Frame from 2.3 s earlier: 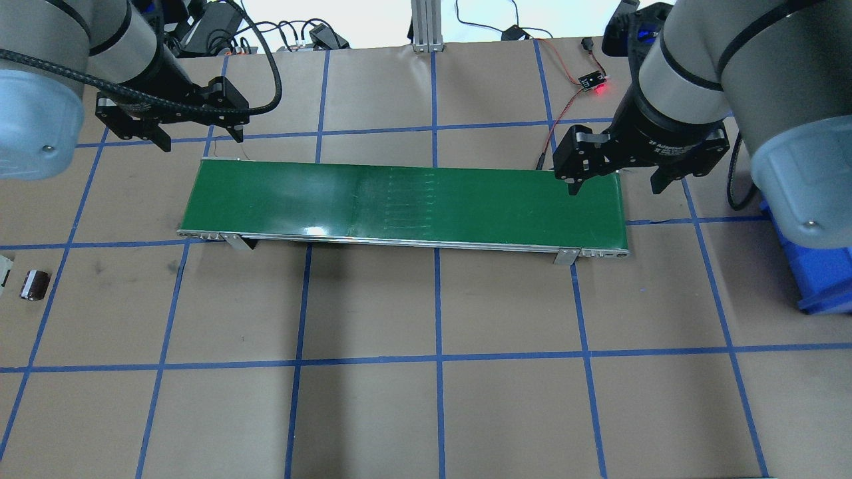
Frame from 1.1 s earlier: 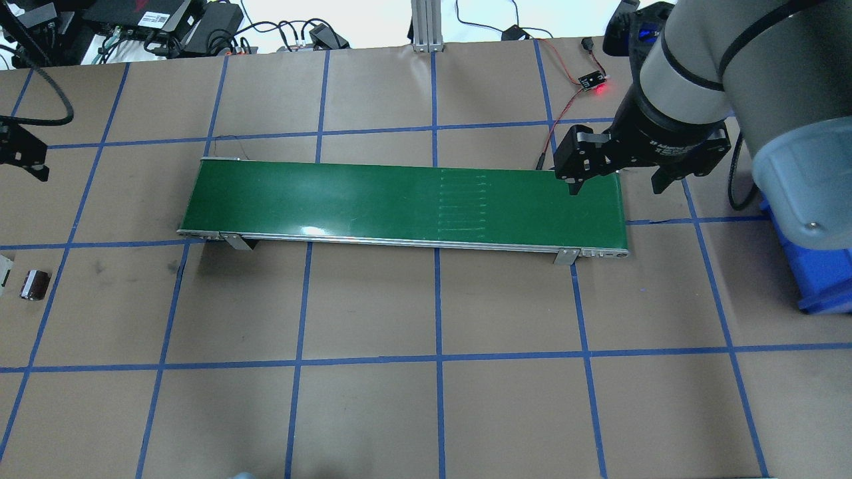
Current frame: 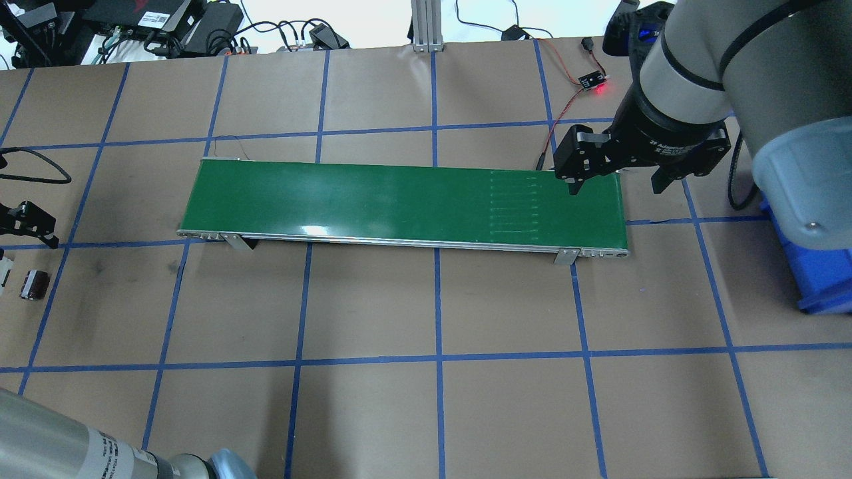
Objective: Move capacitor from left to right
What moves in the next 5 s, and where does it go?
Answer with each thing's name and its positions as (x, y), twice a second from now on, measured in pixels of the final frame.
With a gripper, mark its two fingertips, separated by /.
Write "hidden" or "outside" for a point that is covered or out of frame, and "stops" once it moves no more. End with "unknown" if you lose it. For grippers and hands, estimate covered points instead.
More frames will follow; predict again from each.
dark cylindrical capacitor: (35, 285) (35, 285) (35, 285) (35, 285) (35, 285) (35, 285) (35, 285) (35, 285) (35, 285) (22, 269) (7, 251)
robot's left gripper: (4, 256)/(55, 245) outside/(49, 261) (3, 278)/(53, 271) (14, 282)/(61, 279) (9, 282)/(56, 281) (11, 282)/(56, 282) (12, 282)/(58, 282) (13, 280)/(56, 280) (15, 281)/(56, 281) (29, 279)/(51, 279) (4, 262)/(23, 262)

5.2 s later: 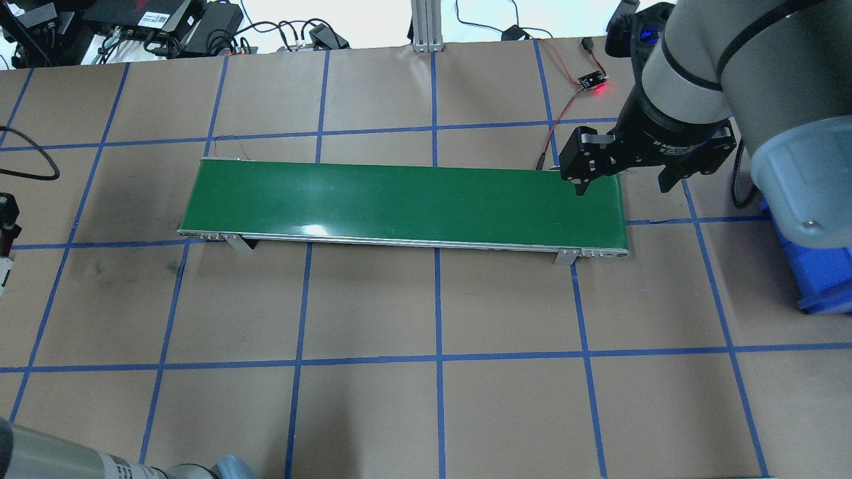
dark cylindrical capacitor: (1, 245) (76, 179) (143, 165) (181, 173) (196, 184) (211, 192) (232, 195) (251, 196) (276, 197) (300, 198) (320, 199)
robot's left gripper: outside/(16, 237) (80, 162)/(99, 166) (145, 155)/(162, 157) (180, 166)/(197, 166) (192, 180)/(209, 179) (203, 188)/(220, 186) (191, 166)/(238, 164) (177, 153)/(233, 152) (166, 151)/(225, 149) stops
robot's right gripper: (582, 187)/(658, 184) (581, 187)/(658, 184) (581, 187)/(658, 184) (581, 187)/(658, 185) (581, 187)/(658, 185) (581, 187)/(658, 185) (582, 187)/(658, 184) (568, 188)/(638, 185) (544, 176)/(602, 174) (535, 191)/(589, 189) (519, 202)/(570, 203)

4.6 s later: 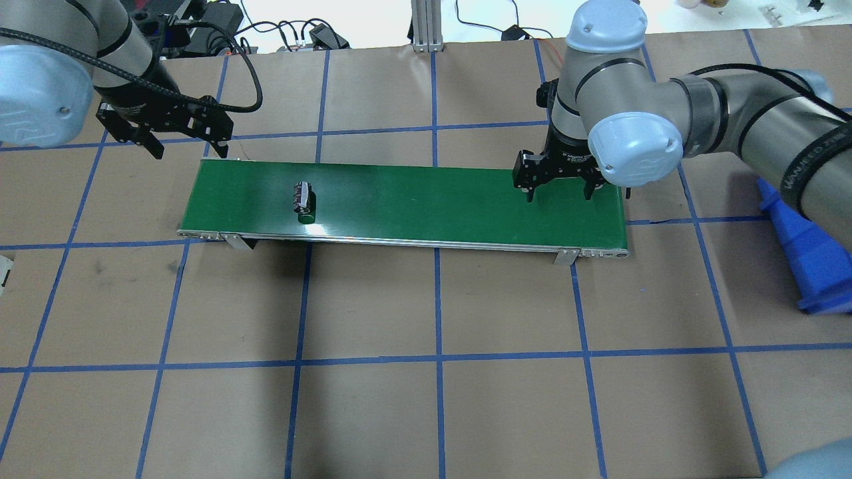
dark cylindrical capacitor: (304, 198) (322, 199) (348, 200) (364, 200) (386, 201) (410, 202) (437, 202) (463, 204) (488, 205) (513, 207) (546, 195)
robot's right gripper: (534, 194)/(587, 192) (522, 202)/(572, 204) (525, 206)/(572, 210) (524, 206)/(570, 211) (521, 208)/(567, 212) (520, 207)/(566, 212) (519, 204)/(565, 209) (517, 202)/(563, 208) (492, 202)/(539, 207) (496, 208)/(539, 210) (525, 215)/(546, 212)

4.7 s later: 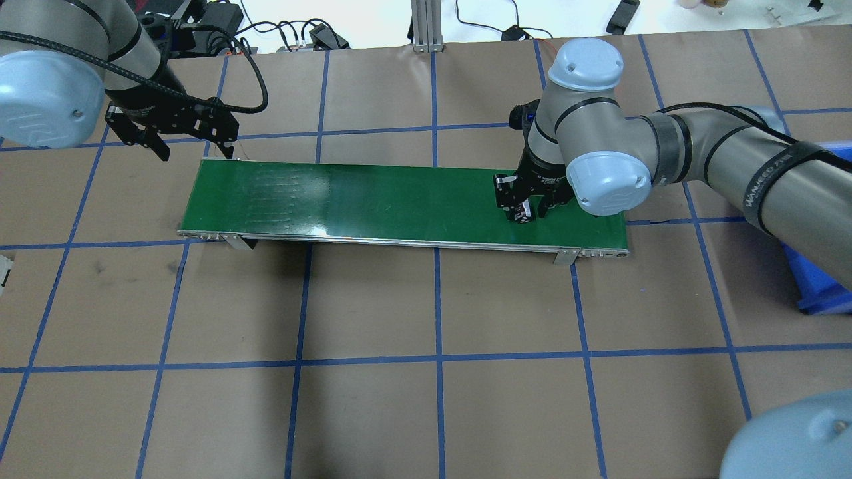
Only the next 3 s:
dark cylindrical capacitor: (522, 208) (561, 187) (609, 163) hidden hidden hidden hidden
robot's right gripper: (506, 211)/(543, 210) (536, 207)/(554, 205) (649, 153)/(669, 151) (835, 163)/outside outside outside (819, 170)/outside

